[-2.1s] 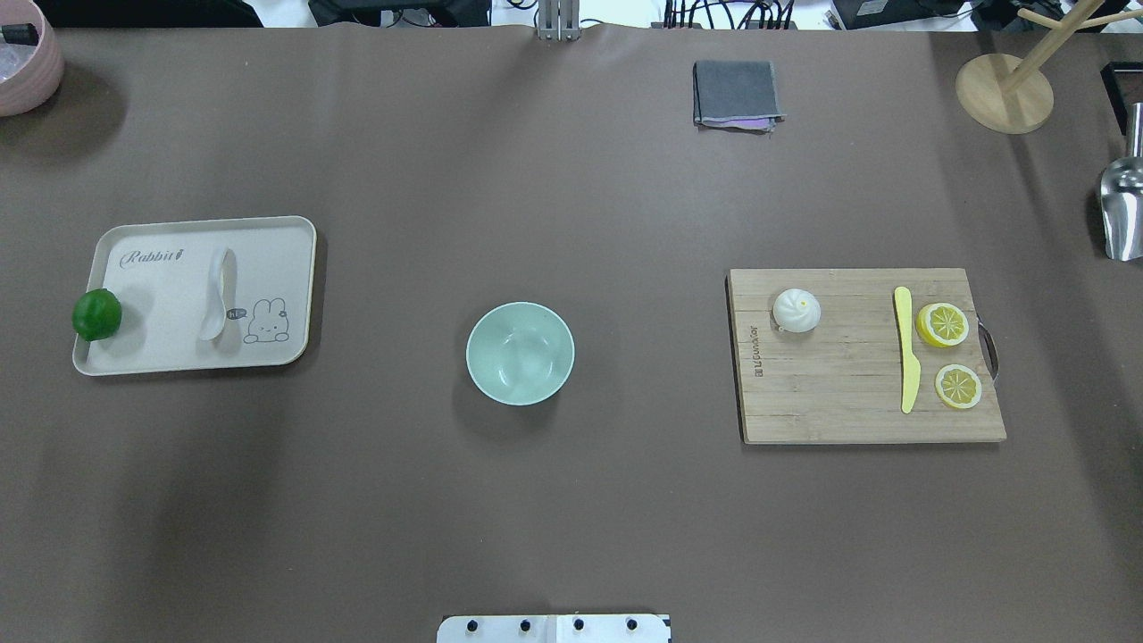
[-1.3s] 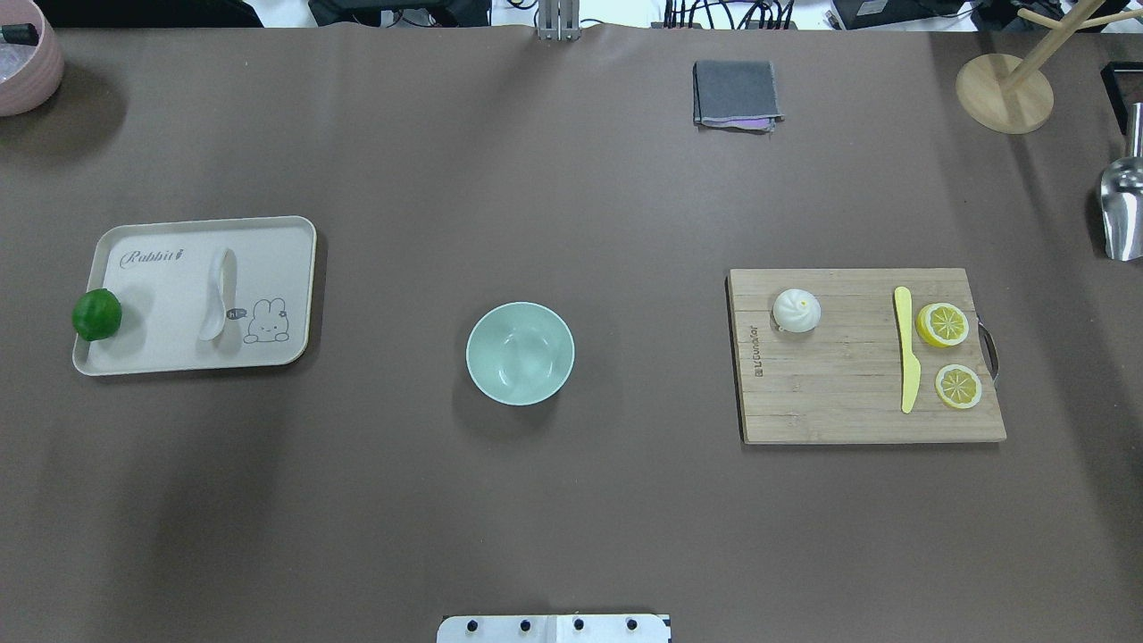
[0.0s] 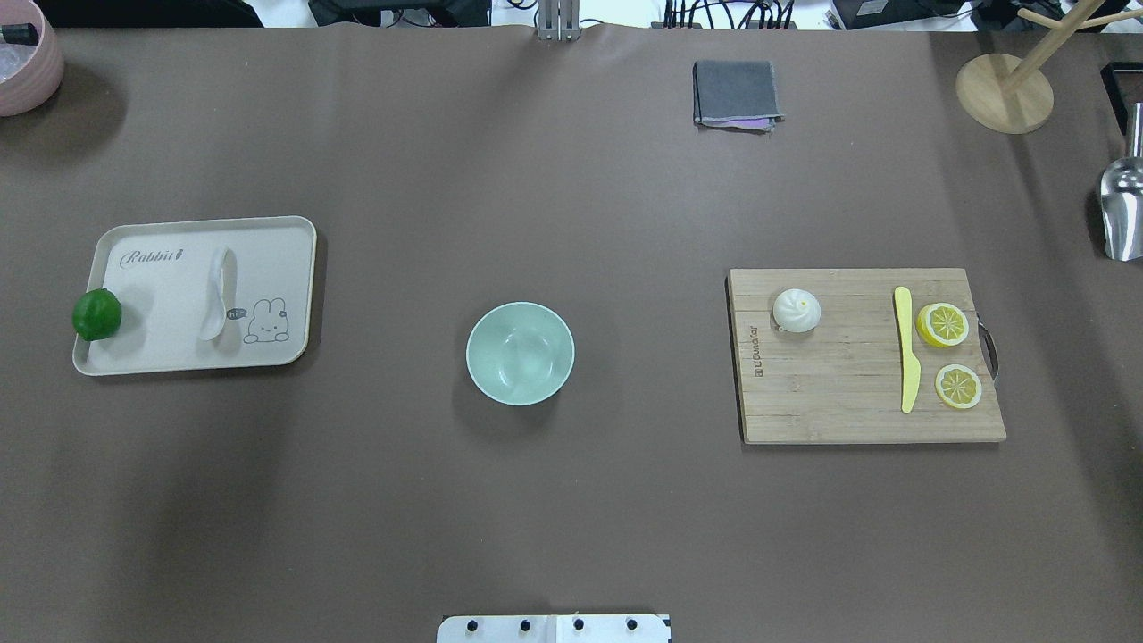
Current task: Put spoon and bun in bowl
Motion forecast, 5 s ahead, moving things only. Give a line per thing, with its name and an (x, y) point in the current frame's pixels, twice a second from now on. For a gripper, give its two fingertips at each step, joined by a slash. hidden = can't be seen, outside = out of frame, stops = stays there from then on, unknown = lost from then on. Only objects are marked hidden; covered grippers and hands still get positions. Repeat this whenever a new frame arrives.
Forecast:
white ceramic spoon: (216, 296) (216, 296) (216, 296) (216, 296) (216, 296) (216, 296) (216, 296) (258, 286) (300, 275) (386, 286) (490, 307)
robot's left gripper: outside outside outside outside (48, 248)/(117, 244) (180, 273)/(237, 270) (195, 281)/(238, 279) (217, 282)/(228, 282) (272, 254)/(283, 254) (436, 263)/(447, 262) (510, 289)/(521, 289)
robot's right gripper: outside outside outside (1123, 261)/outside (951, 257)/(1015, 255) (888, 263)/(952, 262) (862, 268)/(926, 267) (855, 269)/(919, 269) (840, 269)/(903, 267) (809, 281)/(870, 277) (787, 296)/(845, 292)

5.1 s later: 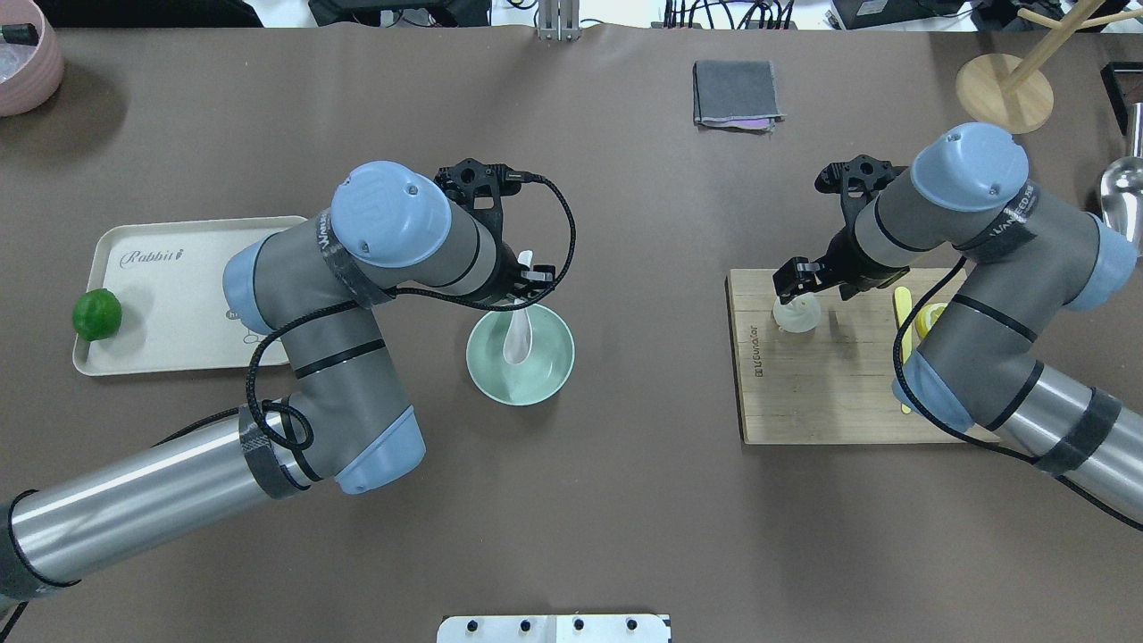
white ceramic spoon: (520, 313) (523, 336) (525, 345) (524, 344) (523, 342) stops
white steamed bun: (797, 311) (797, 311) (738, 319) (634, 333) (531, 348) (526, 373) stops
robot's left gripper: (518, 294)/(529, 294) (514, 298)/(541, 299) (488, 285)/(554, 286) (368, 247)/(433, 259) (223, 231)/(285, 249) (184, 231)/(246, 248) (87, 231)/(151, 253) outside outside outside outside
robot's right gripper: (784, 299)/(840, 294) (786, 303)/(822, 300) (768, 292)/(780, 292) (629, 287)/(636, 289) (522, 316)/(530, 319) (556, 314)/(613, 331) (809, 266)/(874, 271) (1061, 239)/(1123, 228) outside outside outside

